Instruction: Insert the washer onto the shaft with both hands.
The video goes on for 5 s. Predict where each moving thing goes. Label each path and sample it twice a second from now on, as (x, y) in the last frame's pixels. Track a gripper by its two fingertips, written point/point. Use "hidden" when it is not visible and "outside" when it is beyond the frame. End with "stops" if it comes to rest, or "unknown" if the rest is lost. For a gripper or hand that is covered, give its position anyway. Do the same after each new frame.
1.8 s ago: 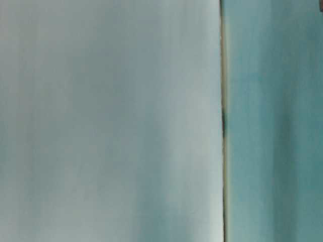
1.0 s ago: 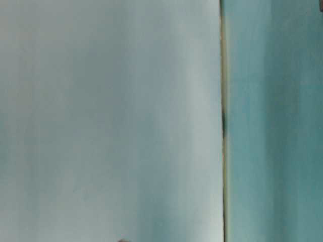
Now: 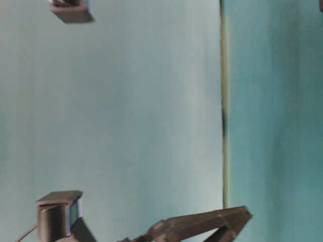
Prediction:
left gripper: (251, 215)/(246, 209) (282, 212)/(278, 206) (309, 210)/(304, 202) (314, 207)/(306, 198) (320, 204)/(308, 194) (322, 206)/(312, 193) (322, 212)/(318, 198) (322, 218)/(322, 201) (322, 216)/(322, 201) (322, 216)/(322, 201) (322, 212)/(322, 199)
right gripper: outside outside outside outside outside (308, 10)/(317, 0) (314, 10)/(320, 0) (319, 10)/(322, 0) (320, 11)/(322, 0) stops

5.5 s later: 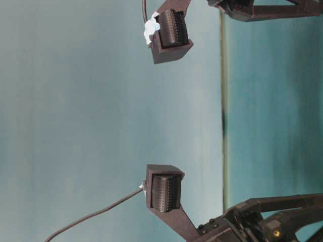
threaded metal shaft: hidden hidden hidden hidden (268, 43) (245, 54) (221, 65) (224, 64) (227, 65) (224, 71) (220, 75)
silver ring washer: hidden hidden hidden hidden (263, 176) (227, 157) (191, 138) (189, 125) (194, 118) (196, 111) (201, 105)
left gripper: (322, 208)/(322, 197) (322, 201)/(322, 198) (322, 201)/(322, 198) (297, 190)/(294, 185) (268, 176)/(260, 170) (230, 155)/(225, 151) (192, 134)/(189, 131) (188, 119)/(187, 117) (194, 110)/(192, 109) (195, 103)/(193, 102) (201, 97)/(199, 96)
right gripper: (322, 9)/(322, 0) (322, 7)/(322, 3) (322, 7)/(322, 3) (302, 18)/(305, 14) (279, 31)/(284, 26) (256, 44)/(261, 40) (233, 57)/(238, 54) (236, 56)/(241, 54) (240, 58)/(245, 57) (237, 65)/(242, 63) (233, 69)/(238, 68)

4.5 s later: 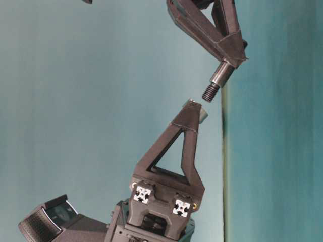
threaded metal shaft: (224, 71) (220, 75) (218, 78) (222, 75) (226, 76) (223, 81) (223, 82) (225, 81) (223, 83) (221, 85) (220, 86)
silver ring washer: (195, 111) (201, 106) (206, 99) (212, 93) (220, 91) (221, 86) (222, 85) (224, 84) (222, 84) (219, 85) (218, 86)
left gripper: (195, 103)/(193, 102) (201, 97)/(199, 96) (206, 91)/(204, 90) (211, 84)/(210, 83) (220, 81)/(218, 81) (222, 75)/(220, 76) (223, 74)/(221, 74) (225, 72)/(223, 73) (233, 72)/(228, 72) (242, 71)/(235, 71) (246, 73)/(237, 71)
right gripper: (237, 65)/(242, 63) (233, 69)/(238, 68) (230, 72)/(235, 71) (234, 70)/(239, 69) (237, 70)/(242, 69) (234, 76)/(239, 75) (234, 78)/(240, 77) (235, 76)/(241, 75) (233, 77)/(239, 76) (230, 78)/(235, 78) (228, 79)/(234, 78)

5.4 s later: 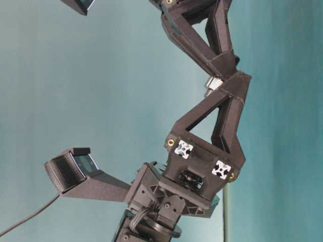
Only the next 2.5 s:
left gripper: (247, 75)/(238, 73) (253, 85)/(245, 85) (247, 109)/(238, 109) (230, 148)/(217, 146) (222, 152)/(211, 149) (222, 152)/(211, 149)

